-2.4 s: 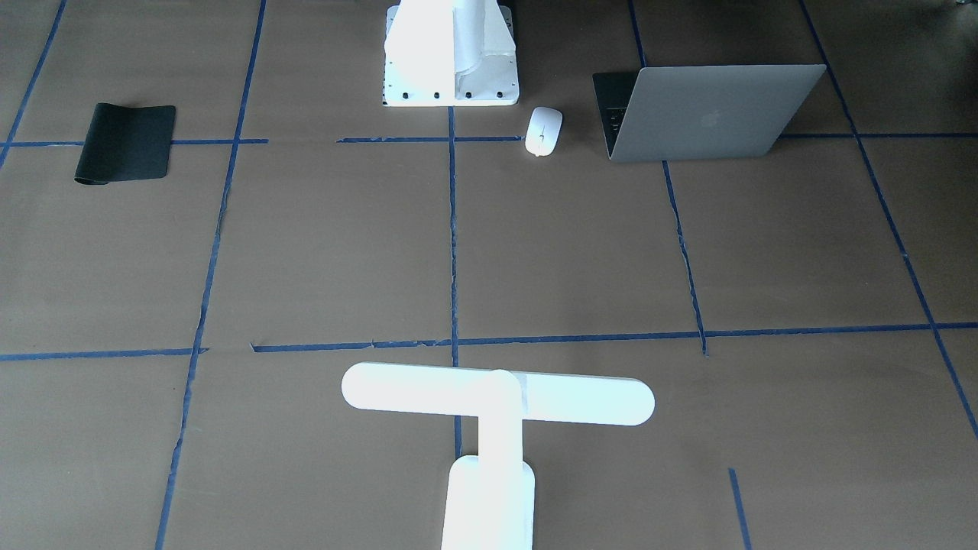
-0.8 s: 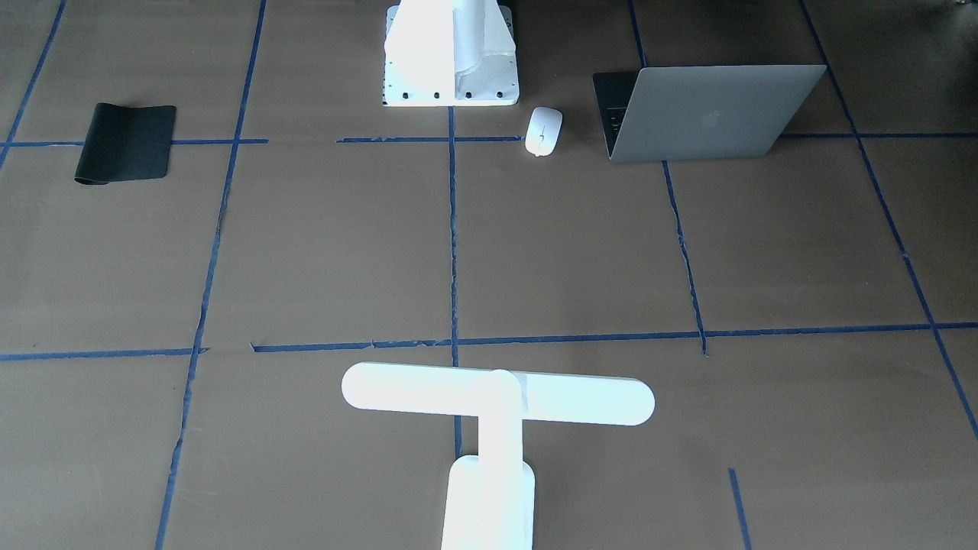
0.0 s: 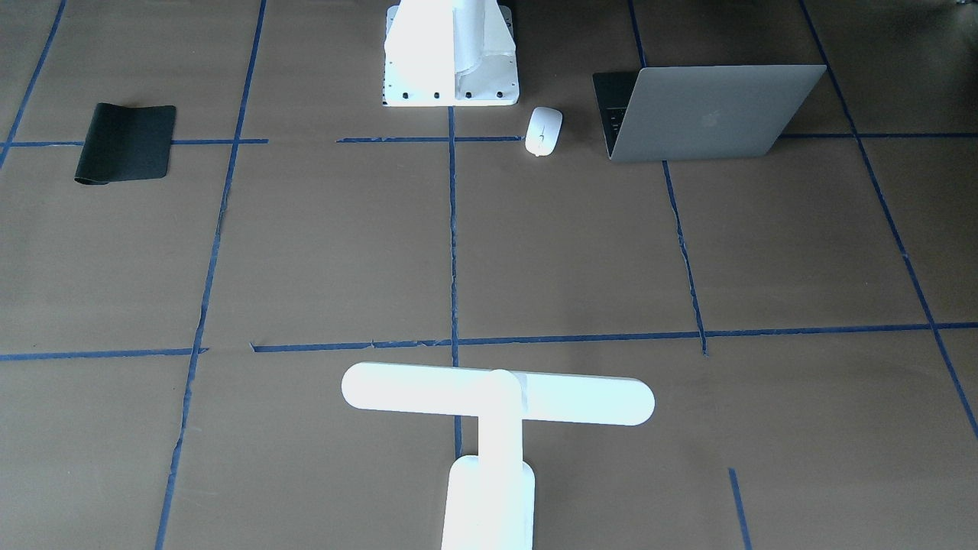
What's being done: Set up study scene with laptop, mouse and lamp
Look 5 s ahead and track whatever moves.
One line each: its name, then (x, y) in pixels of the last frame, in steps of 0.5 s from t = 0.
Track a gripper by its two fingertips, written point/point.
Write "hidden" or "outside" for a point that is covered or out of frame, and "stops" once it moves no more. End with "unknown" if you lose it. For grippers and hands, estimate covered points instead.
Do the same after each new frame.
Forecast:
grey laptop: (703, 112) (703, 112) (703, 112) (703, 112) (703, 112) (703, 112) (703, 112) (703, 112) (703, 109) (710, 104) (735, 114)
robot's left gripper: outside (955, 44)/(904, 65) (882, 16)/(845, 47) (821, 32)/(803, 72) (761, 48)/(750, 89) (749, 47)/(742, 90) (743, 48)/(739, 91) (731, 44)/(727, 87) (723, 42)/(716, 85) (723, 68)/(722, 79) (761, 85)/(762, 88)

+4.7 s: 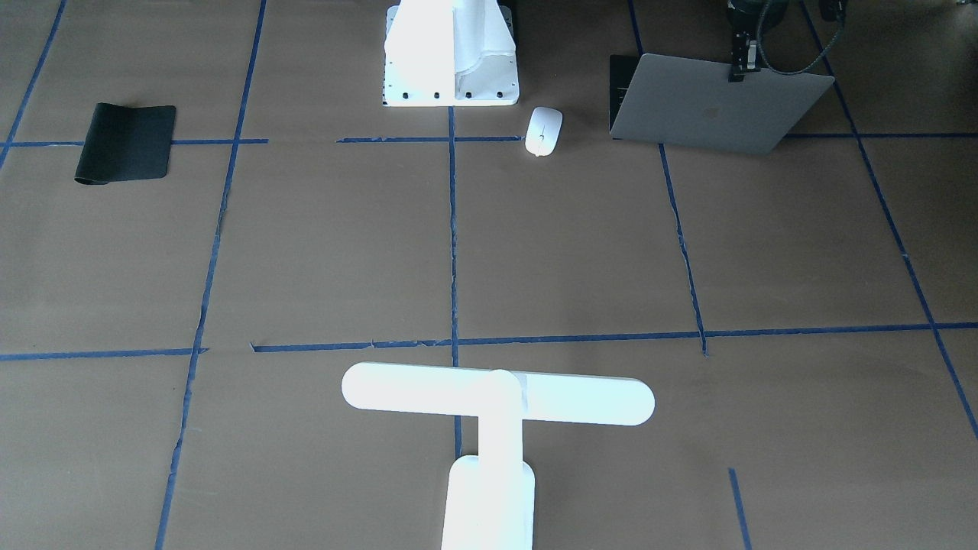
grey laptop: (715, 101) (740, 132) (746, 181) (723, 224) (684, 265) (630, 293) (542, 290) (512, 293) (486, 296) stops
robot's left gripper: (735, 77)/(735, 81) (776, 95)/(777, 98) (783, 149)/(784, 151) (771, 199)/(772, 202) (729, 245)/(730, 248) (655, 271)/(656, 274) (553, 272)/(554, 275) (498, 286)/(498, 289) (491, 294)/(491, 297) (491, 291)/(494, 310) (498, 269)/(504, 326)

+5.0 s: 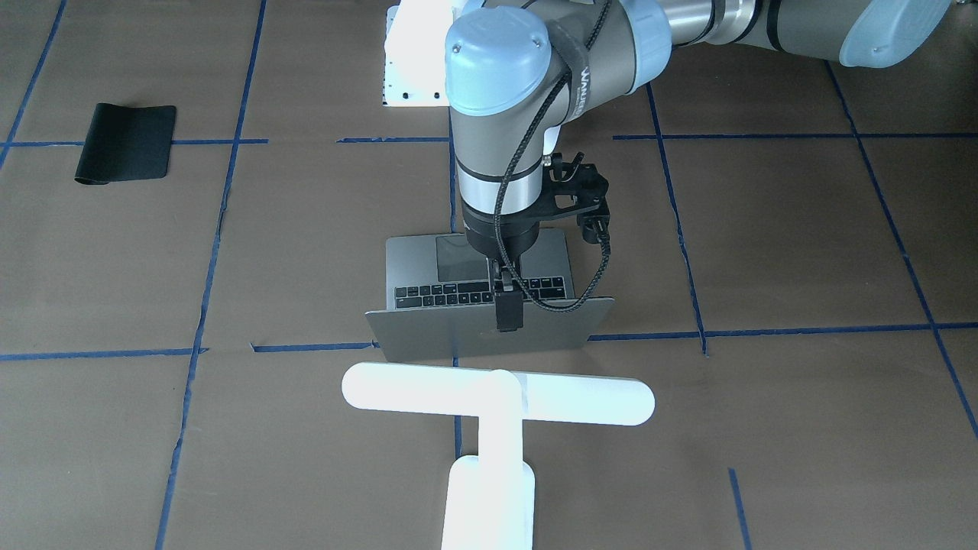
black mouse pad: (127, 144) (127, 144) (127, 144) (127, 144) (127, 144) (127, 144) (127, 144) (127, 144) (125, 143) (124, 142) (165, 161)
robot's left gripper: (501, 267)/(507, 324) (573, 223)/(558, 271) (650, 166)/(611, 197) (696, 110)/(644, 130) (717, 75)/(660, 89) (701, 59)/(643, 69) (695, 56)/(637, 65) stops
robot's right gripper: outside outside outside (6, 204)/outside (104, 194)/(55, 192) (109, 153)/(62, 152) (114, 143)/(66, 142) (108, 142)/(62, 143) (106, 143)/(74, 145) (92, 140)/(90, 140) (108, 142)/(107, 142)

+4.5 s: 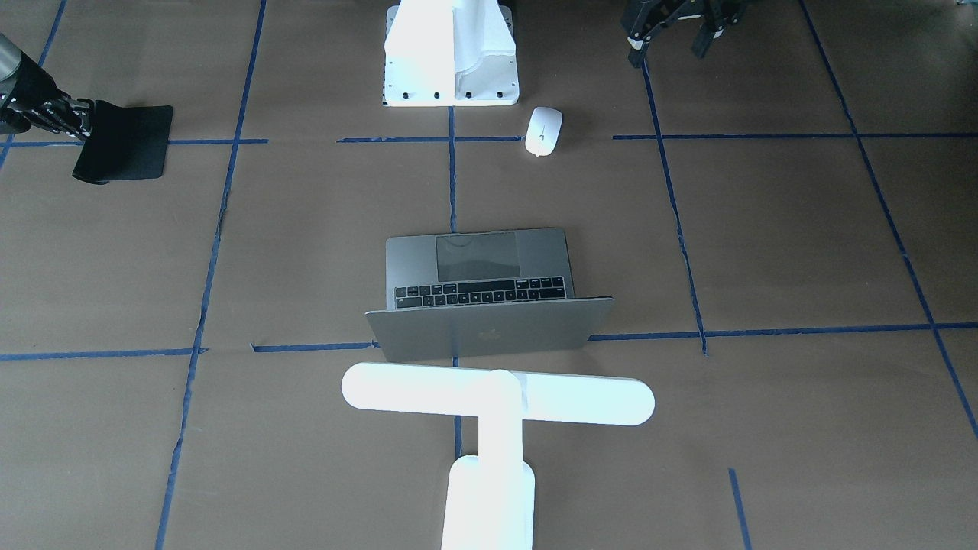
black mouse pad: (124, 142) (169, 162) (215, 183) (287, 230) (335, 270) (327, 290) (320, 304) stops
robot's left gripper: (693, 56)/(635, 65) (691, 58)/(633, 66) (691, 60)/(633, 69) (691, 61)/(633, 70) (690, 60)/(632, 69) (688, 59)/(630, 67) (687, 59)/(629, 68) (654, 72)/(597, 79) (615, 79)/(562, 81) (579, 114)/(531, 110) (570, 120)/(524, 115)
robot's right gripper: (91, 140)/(90, 140) (113, 144)/(112, 144) (184, 173)/(183, 174) (282, 221)/(281, 221) (301, 266)/(300, 266) (283, 296)/(282, 297) (298, 299)/(278, 303) (283, 297)/(230, 306) (233, 299)/(174, 305) (136, 258)/(59, 266) (102, 233)/(23, 240)

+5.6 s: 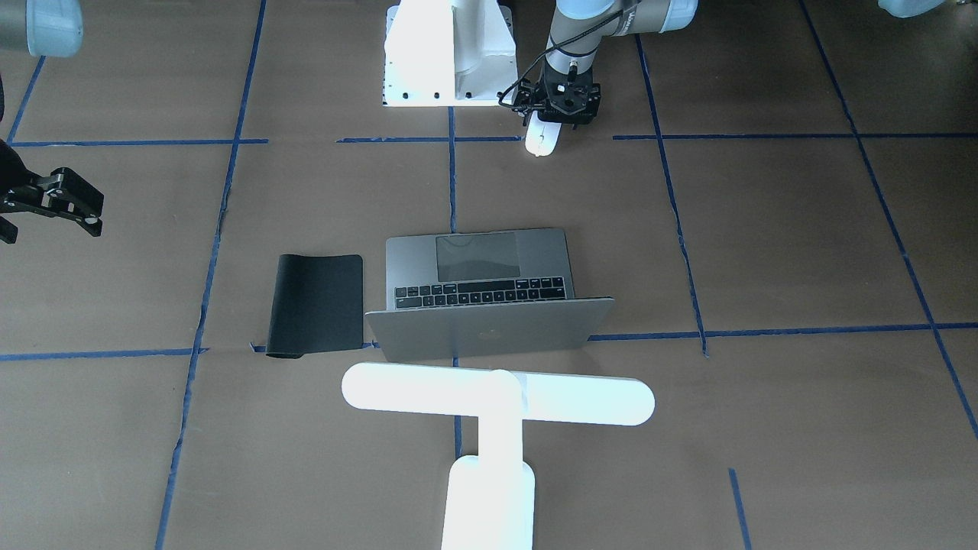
white computer mouse: (542, 131) (542, 131) (542, 132) (541, 132) (529, 140) (488, 165) (447, 190) (399, 222) (344, 267) (328, 291) (324, 297)
robot's left gripper: (571, 127)/(527, 124) (567, 130)/(522, 127) (562, 131)/(518, 128) (559, 133)/(520, 130) (554, 134)/(525, 132) (552, 127)/(520, 125) (501, 166)/(467, 164) (413, 223)/(376, 221) (363, 269)/(324, 267) (350, 292)/(312, 290) (347, 296)/(309, 294)
robot's right gripper: (96, 229)/(17, 236) (95, 230)/(16, 236) (94, 231)/(15, 236) (92, 231)/(14, 237) (89, 232)/(10, 237) (87, 231)/(7, 236) (57, 220)/outside outside outside outside outside

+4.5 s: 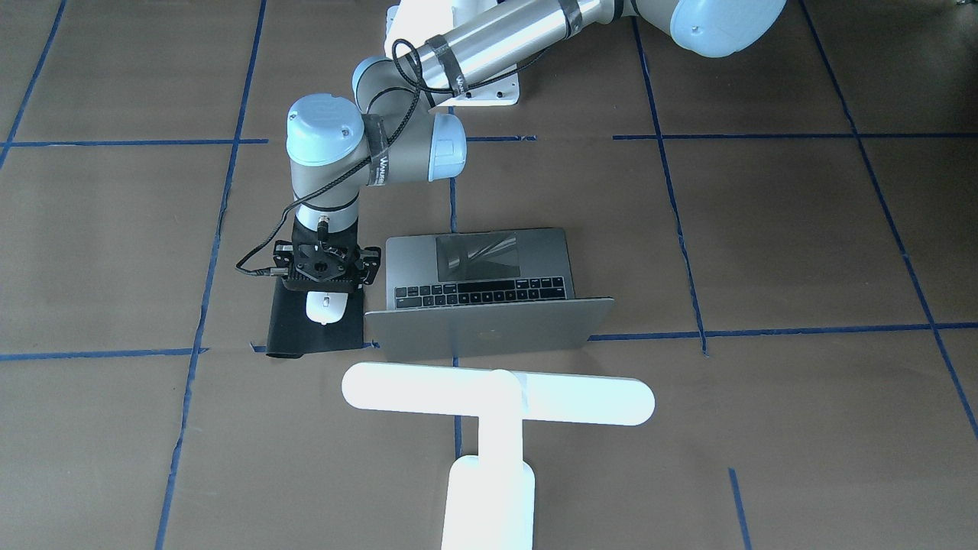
robot's left gripper: (350, 293)/(312, 291) (347, 295)/(309, 294) (351, 290)/(295, 291) (354, 285)/(292, 286) (445, 254)/(387, 256) (559, 194)/(503, 191) (696, 186)/(639, 181) (880, 187)/(819, 181) outside/(953, 170) outside outside

